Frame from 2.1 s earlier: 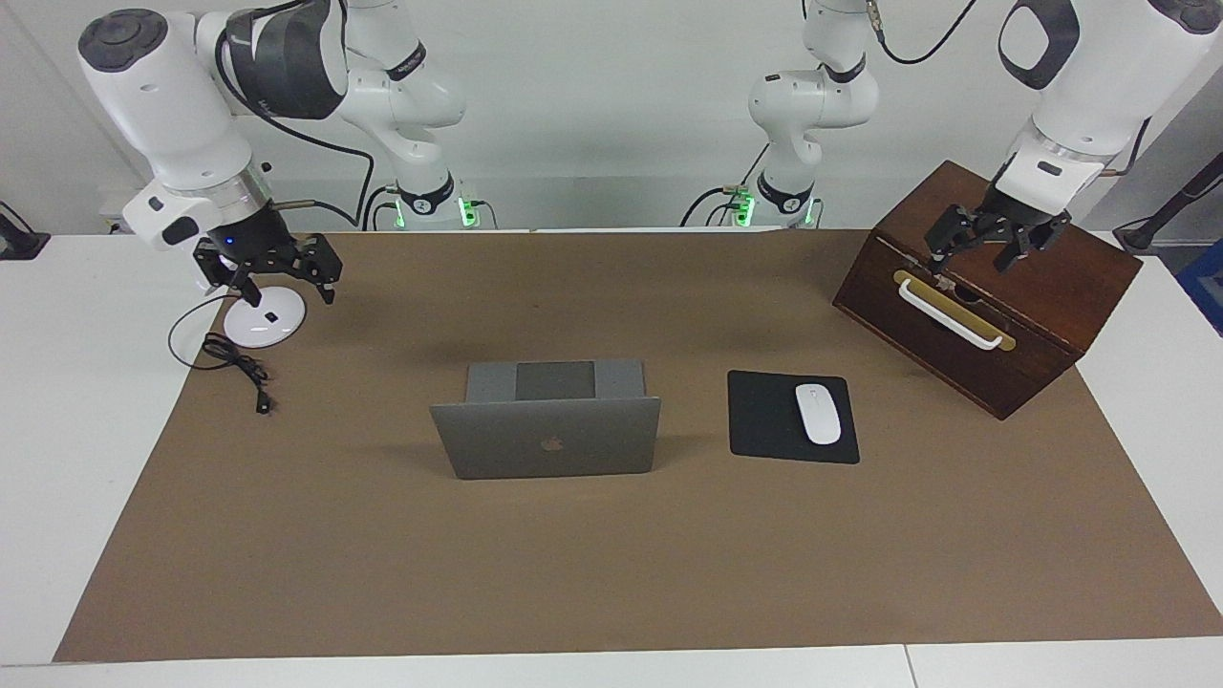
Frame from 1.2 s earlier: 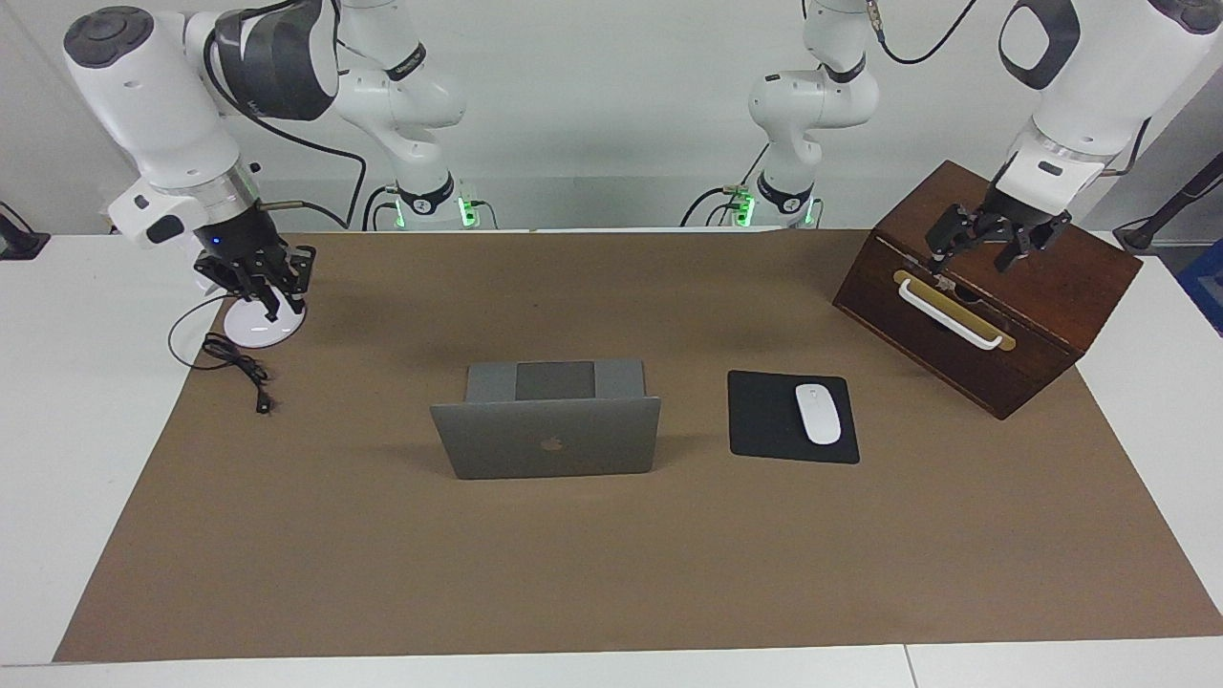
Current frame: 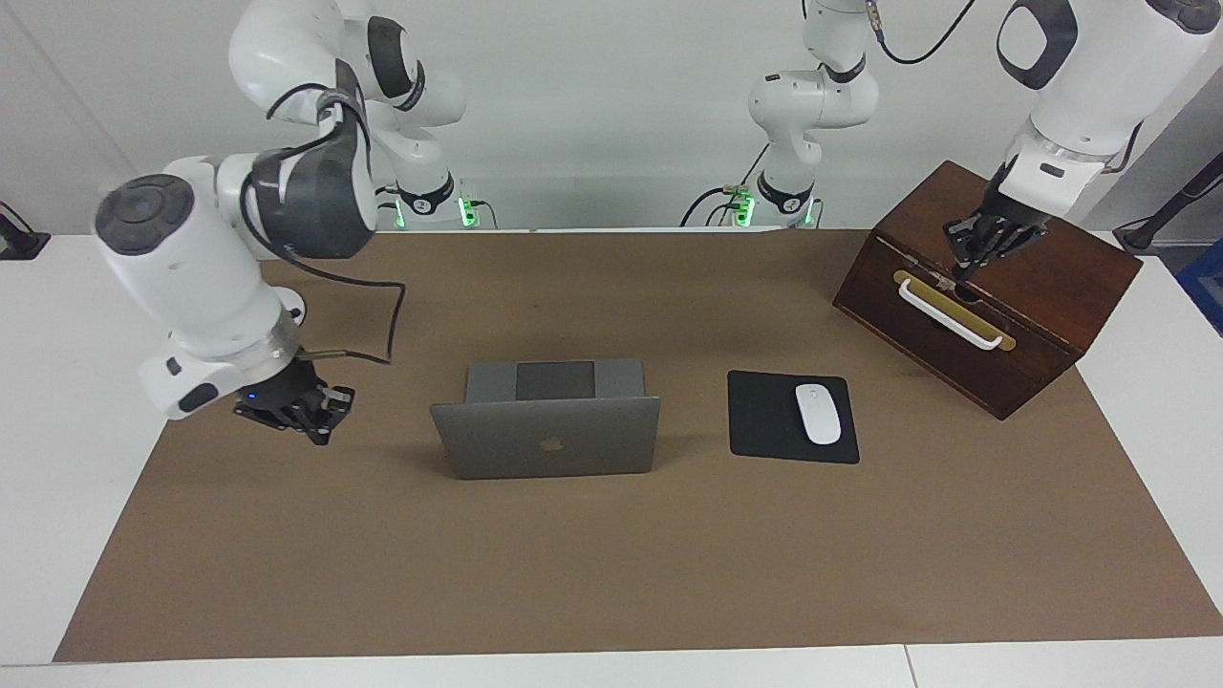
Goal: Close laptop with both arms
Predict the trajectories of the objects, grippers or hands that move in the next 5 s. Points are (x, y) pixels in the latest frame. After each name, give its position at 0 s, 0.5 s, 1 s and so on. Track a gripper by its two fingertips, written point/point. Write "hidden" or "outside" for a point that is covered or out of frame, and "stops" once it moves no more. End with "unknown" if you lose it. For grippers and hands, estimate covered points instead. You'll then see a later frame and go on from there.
robot's left gripper: (961, 275)/(962, 274) (916, 299)/(916, 299) (834, 317)/(835, 317) (747, 314)/(747, 314) (691, 323)/(691, 323) (658, 339)/(658, 339) (649, 350)/(650, 350) (646, 368)/(647, 368) (643, 382)/(644, 383) (641, 386)/(641, 387) (633, 383)/(633, 383)
robot's right gripper: (323, 439)/(324, 439) (429, 429)/(429, 429) (438, 426)/(439, 426) (443, 443)/(443, 443) (504, 460)/(504, 460) (539, 475)/(540, 475) (575, 471)/(576, 471) (565, 476)/(565, 475) (560, 478)/(560, 478) stops

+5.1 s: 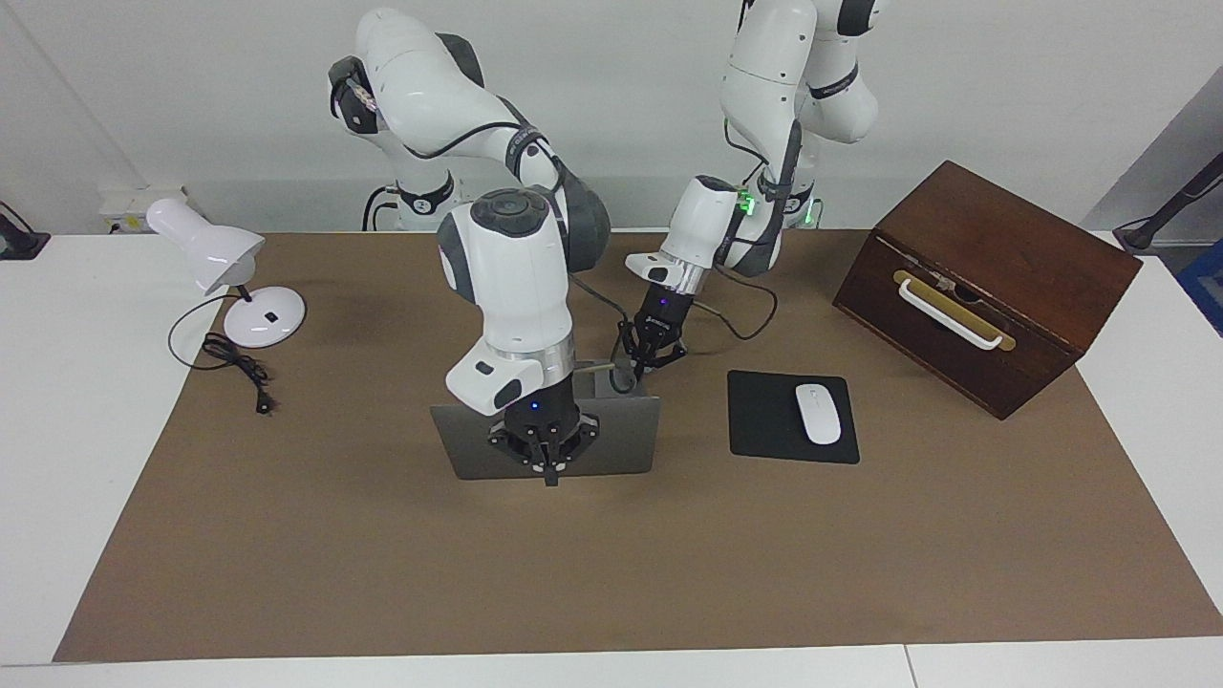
robot's right gripper: (549, 482)/(550, 482) (550, 479)/(551, 479) (550, 468)/(550, 468) (561, 450)/(562, 449) (563, 426)/(564, 426) (569, 416)/(570, 416) (568, 419)/(569, 419) (567, 418)/(568, 418) (561, 415)/(562, 415) (450, 362)/(450, 362) (303, 316)/(304, 316)

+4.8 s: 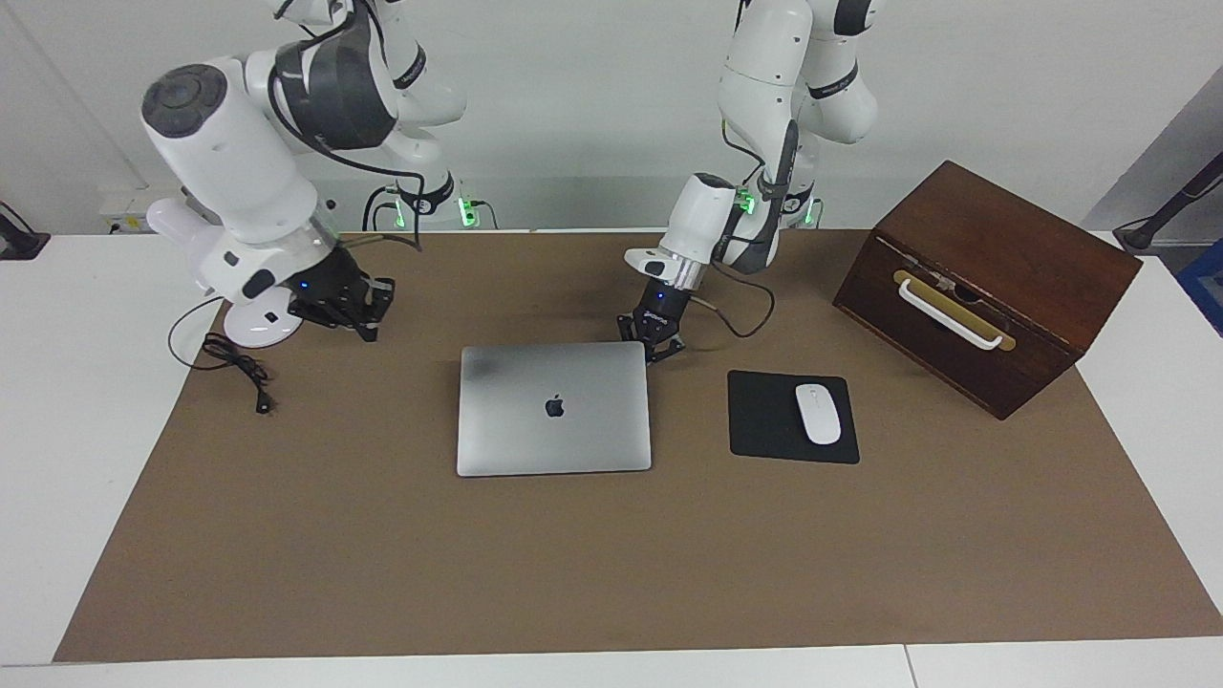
robot's left gripper: (633, 378)/(633, 378) (633, 378)/(633, 378) (634, 375)/(635, 376) (640, 356)/(641, 356) (660, 322)/(661, 322) (695, 290)/(696, 290) (744, 280)/(746, 281) (794, 265)/(844, 274) (871, 262)/(933, 264) (943, 265)/(1004, 260) (942, 289)/(1002, 283)
robot's right gripper: (361, 334)/(361, 334) (250, 296)/(276, 292) (233, 267)/(302, 263) (239, 279)/(308, 274) (236, 291)/(306, 286) (233, 294)/(303, 289) (230, 301)/(301, 296) (231, 303)/(302, 298) (234, 308)/(304, 303) (244, 302)/(312, 296) (240, 299)/(309, 295)

